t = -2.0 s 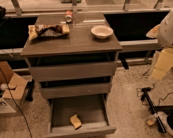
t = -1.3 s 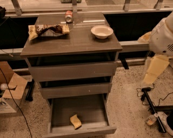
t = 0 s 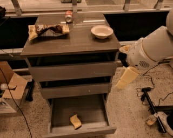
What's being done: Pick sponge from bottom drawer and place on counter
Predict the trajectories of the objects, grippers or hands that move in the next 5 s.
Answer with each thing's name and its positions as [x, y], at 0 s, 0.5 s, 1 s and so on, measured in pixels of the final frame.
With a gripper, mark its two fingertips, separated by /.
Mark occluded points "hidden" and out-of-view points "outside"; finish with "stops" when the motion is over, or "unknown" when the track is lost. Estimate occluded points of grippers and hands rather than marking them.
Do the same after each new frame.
robot gripper: [117, 89]/[120, 50] [107, 94]/[113, 59] [96, 102]/[105, 71] [91, 109]/[100, 80] [89, 110]/[98, 82] [83, 114]/[91, 87] [77, 117]/[85, 93] [73, 118]/[80, 96] [71, 120]/[77, 100] [70, 121]/[76, 102] [71, 124]/[79, 105]

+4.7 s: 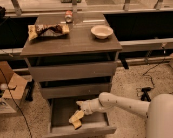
robot gripper: [70, 122]/[77, 102] [72, 125]/[80, 106] [73, 126]/[81, 108] [72, 127]/[82, 109] [71, 127]/[81, 111] [70, 127]/[80, 113] [69, 127]/[78, 115] [70, 125]/[76, 117] [71, 123]/[75, 119] [71, 123]/[74, 119] [70, 122]/[74, 117]

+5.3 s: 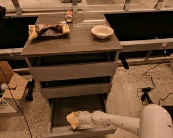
yellow sponge: [73, 120] [77, 114] [85, 104] [90, 93] [88, 84] [87, 75] [84, 64] [79, 50] [75, 35] [73, 32] [73, 28]
robot gripper: [70, 121]/[74, 115] [75, 115]/[78, 107] [82, 105]/[86, 96] [87, 95]/[91, 85] [85, 86]/[88, 76] [83, 78]/[86, 67] [80, 68]/[81, 57] [76, 55]/[75, 42] [72, 42]/[70, 28] [70, 38]/[67, 25] [70, 34]/[68, 21]

